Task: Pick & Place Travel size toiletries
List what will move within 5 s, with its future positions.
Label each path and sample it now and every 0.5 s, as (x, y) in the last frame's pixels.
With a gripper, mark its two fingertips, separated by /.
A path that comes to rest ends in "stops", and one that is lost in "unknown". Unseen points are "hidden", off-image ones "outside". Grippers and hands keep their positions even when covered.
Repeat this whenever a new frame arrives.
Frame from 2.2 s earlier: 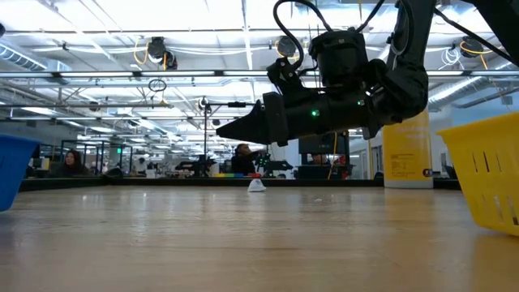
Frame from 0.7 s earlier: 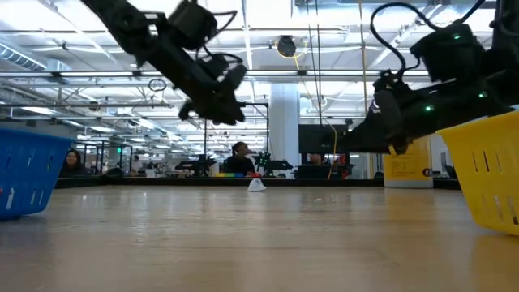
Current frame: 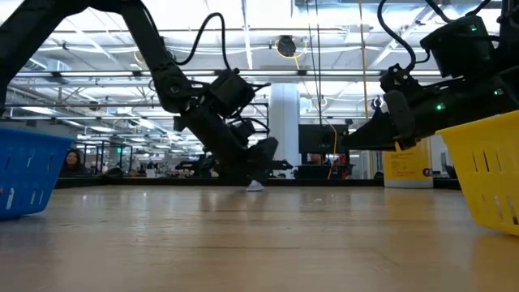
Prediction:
small white toiletry tube: (255, 186) (246, 150) hidden hidden hidden hidden hidden hidden hidden hidden hidden
robot's left gripper: (256, 184)/(269, 182) (260, 151)/(261, 151) (87, 73)/(87, 73) outside outside outside outside outside (137, 61)/(138, 60) (236, 65)/(236, 65) (266, 84)/(267, 84)
robot's right gripper: (340, 151)/(344, 153) (340, 149)/(344, 152) (337, 139)/(341, 142) (330, 106)/(334, 110) (276, 77)/(271, 83) (143, 81)/(134, 88) (64, 163)/(64, 163) (69, 152)/(69, 152) (267, 108)/(267, 108) (415, 87)/(415, 87) (445, 71)/(445, 71)

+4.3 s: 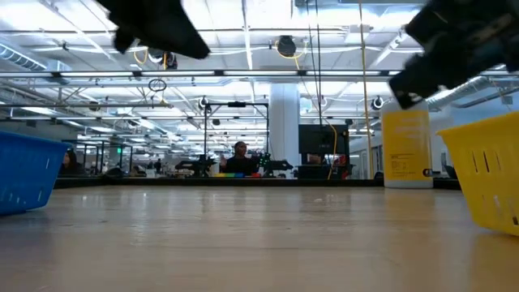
robot's left gripper: (206, 54)/(206, 54) (273, 68)/(273, 68) (264, 81)/(264, 81) (267, 61)/(268, 59) (190, 29)/(189, 28) (132, 59)/(130, 58) (123, 71)/(121, 70) (123, 63)/(121, 62) stops
robot's right gripper: (380, 88)/(380, 88) (435, 76)/(435, 76) (442, 86)/(442, 86) (439, 79)/(439, 79) (438, 80)/(438, 80) (438, 80)/(438, 80) (438, 80)/(438, 80) (438, 80)/(438, 80) (438, 80)/(438, 80) (427, 89)/(427, 89) (426, 80)/(426, 80)

